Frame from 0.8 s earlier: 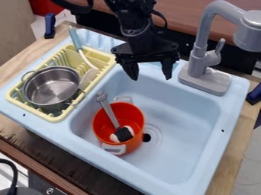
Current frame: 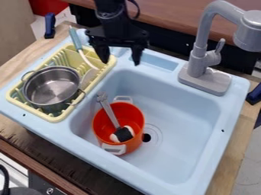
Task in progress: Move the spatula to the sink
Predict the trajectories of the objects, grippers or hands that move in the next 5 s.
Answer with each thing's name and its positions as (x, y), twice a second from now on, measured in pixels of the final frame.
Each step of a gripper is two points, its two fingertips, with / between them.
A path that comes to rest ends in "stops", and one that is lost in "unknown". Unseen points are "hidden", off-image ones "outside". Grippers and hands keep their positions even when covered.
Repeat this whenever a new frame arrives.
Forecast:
white spatula with teal handle: (84, 59) (84, 59) (84, 59) (84, 59) (84, 59) (84, 59) (84, 63) (84, 63) (88, 52) (112, 44) (150, 61)
black robot gripper: (105, 63)/(136, 65) (80, 47)/(111, 46) (68, 42)/(98, 41) (61, 44)/(90, 43) (64, 48)/(86, 47) (68, 51)/(84, 50) (71, 53)/(83, 50) (73, 52)/(83, 48) (75, 39)/(85, 35) (95, 32)/(104, 27) (129, 50)/(139, 43)

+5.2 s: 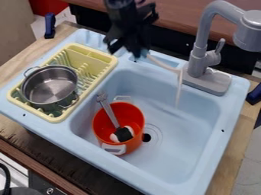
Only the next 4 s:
white spatula with teal handle: (158, 70) (167, 93) (173, 107) (173, 114) stops
orange pot: (118, 127) (118, 127) (118, 127) (117, 126) (113, 126) stops
black robot gripper: (137, 57)/(147, 51) (141, 82)/(150, 74) (148, 96)/(157, 88) (147, 106)/(157, 96) (141, 113)/(161, 96) (136, 99)/(162, 82) (125, 85)/(156, 76) (100, 62)/(130, 63) (83, 53)/(112, 53)

